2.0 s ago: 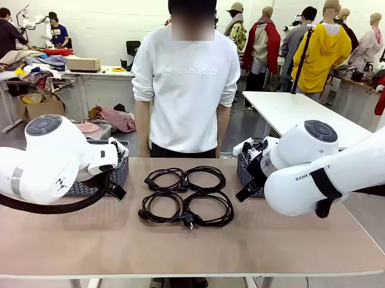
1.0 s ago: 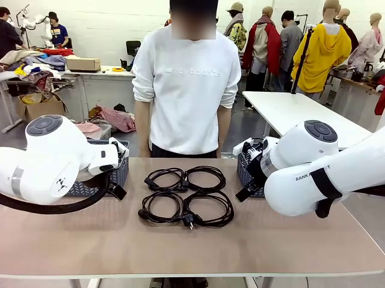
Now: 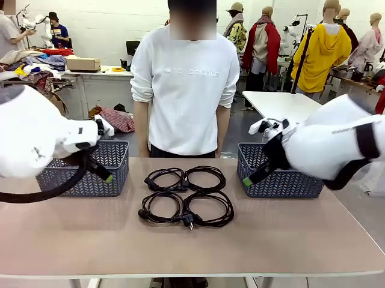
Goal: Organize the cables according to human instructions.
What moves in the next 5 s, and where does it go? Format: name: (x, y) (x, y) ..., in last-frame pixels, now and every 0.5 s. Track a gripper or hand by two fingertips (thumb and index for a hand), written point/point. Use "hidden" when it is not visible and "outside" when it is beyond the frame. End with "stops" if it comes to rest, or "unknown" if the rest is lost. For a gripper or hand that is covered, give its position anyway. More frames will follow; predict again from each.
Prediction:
hand on the left: (149, 158)/(146, 163) (149, 158)/(146, 163) (149, 158)/(146, 163) (148, 158)/(144, 163) (144, 157)/(138, 161) (128, 139)/(122, 146) (109, 131)/(103, 141) (104, 143)/(97, 155) stops
robot's left gripper: (109, 180)/(92, 166) (90, 164)/(76, 152) (72, 156)/(63, 146) (66, 153)/(56, 143) (68, 154)/(57, 144) (68, 154)/(57, 144) (68, 154)/(57, 144) (67, 154)/(57, 144) (67, 155)/(57, 144) (97, 166)/(91, 150) (135, 191)/(136, 172)
robot's right gripper: (261, 171)/(247, 183) (275, 158)/(264, 169) (279, 155)/(271, 165) (282, 154)/(275, 165) stops

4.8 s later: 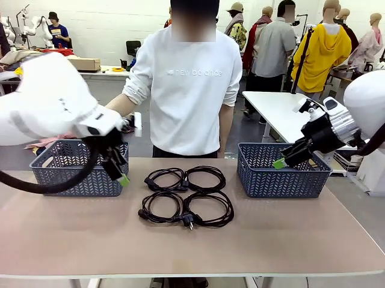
coiled black power cable: (164, 209) (164, 209) (164, 209) (164, 209) (164, 209) (164, 209) (164, 209) (164, 209) (164, 208) (163, 205) (158, 179)
hand on the left: (102, 143)/(96, 155) (102, 143)/(97, 155) (103, 143)/(97, 155) (103, 143)/(98, 155) (103, 142)/(98, 155) (104, 142)/(99, 155) (105, 142)/(99, 155) (105, 142)/(99, 155) (105, 142)/(99, 155) (107, 137)/(101, 150) (131, 144)/(125, 154)
robot's left gripper: (124, 181)/(123, 163) (145, 201)/(147, 181) (146, 203)/(148, 182) (148, 206)/(151, 186) (159, 214)/(163, 195) (162, 224)/(165, 205) (160, 229)/(163, 211) (163, 227)/(165, 216) (164, 222)/(164, 220) (162, 221)/(163, 218) (160, 192)/(161, 189)

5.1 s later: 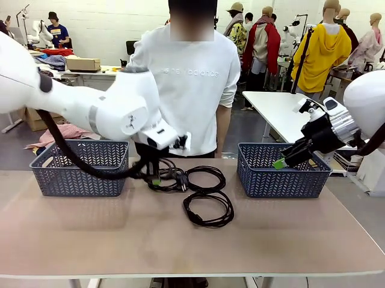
coiled black power cable: (157, 172) (119, 137) (96, 132) (93, 134) (94, 135) (90, 140) (82, 147) (81, 151) (80, 159) (80, 168) (80, 175)
hand on the left: (139, 148)/(133, 156) (146, 156)/(142, 162) stops
robot's left gripper: (157, 183)/(158, 180) (124, 145)/(124, 142) (94, 141)/(94, 138) (95, 142)/(94, 140) (95, 143)/(95, 141) (91, 148)/(91, 146) (84, 154)/(84, 151) (84, 159)/(83, 154) (84, 158)/(82, 148) (82, 157)/(79, 142) (83, 157)/(80, 142)

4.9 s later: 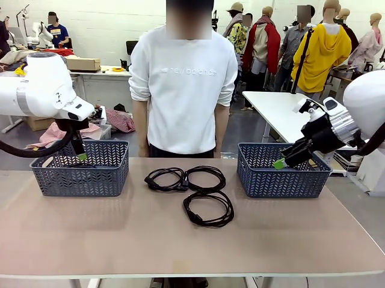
hand on the left: (149, 158)/(145, 163) (148, 158)/(145, 163) (148, 158)/(144, 163) (148, 158)/(144, 163) (148, 158)/(145, 163) (149, 158)/(146, 163) (148, 154)/(145, 160) (124, 138)/(119, 147) (103, 134)/(96, 146) (97, 139)/(90, 152) (98, 139)/(91, 152)
hand on the right: (214, 158)/(216, 163) (214, 158)/(216, 163) (214, 158)/(216, 163) (214, 158)/(216, 163) (214, 158)/(216, 163) (215, 158)/(217, 163) (216, 158)/(218, 163) (219, 158)/(221, 163) (222, 158)/(224, 163) stops
robot's left gripper: (82, 158)/(80, 143) (84, 157)/(81, 142) (97, 155)/(93, 141) (113, 166)/(112, 150) (118, 182)/(120, 164) (119, 185)/(121, 167) (119, 185)/(121, 166) (119, 185)/(121, 166) (119, 185)/(121, 166) (119, 185)/(121, 166) (122, 183)/(126, 164)

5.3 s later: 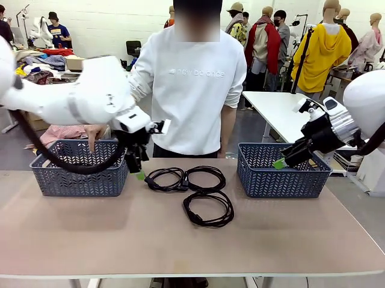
coiled black power cable: (167, 180) (167, 180) (167, 180) (167, 180) (167, 180) (167, 180) (167, 180) (167, 180) (167, 180) (166, 171) (166, 159)
hand on the left: (99, 139)/(92, 152) (99, 139)/(93, 153) (100, 139)/(94, 153) (100, 139)/(94, 153) (100, 139)/(95, 153) (101, 139)/(96, 153) (102, 139)/(97, 154) (103, 139)/(97, 154) (103, 139)/(98, 154) (116, 142)/(111, 155) (132, 147)/(128, 157)
robot's left gripper: (140, 178)/(145, 160) (158, 181)/(161, 166) (162, 181)/(165, 167) (163, 181)/(165, 167) (160, 187)/(164, 173) (164, 192)/(167, 179) (163, 195)/(166, 182) (163, 195)/(165, 186) (163, 194)/(165, 189) (164, 192)/(165, 190) (164, 185)/(165, 182)

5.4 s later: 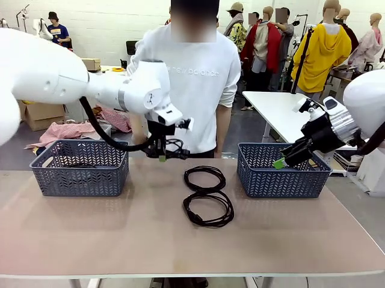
coiled black power cable: (166, 149) (132, 137) (102, 129) (93, 138) (90, 143) (89, 165) (89, 172) stops
robot's left gripper: (163, 160)/(163, 157) (132, 136)/(133, 134) (97, 143)/(96, 140) (91, 151)/(90, 148) (89, 155)/(89, 153) (90, 159)/(90, 152) (89, 159)/(89, 147) (89, 161)/(89, 147) (90, 160)/(90, 146) (91, 160)/(91, 146) (112, 158)/(110, 143)

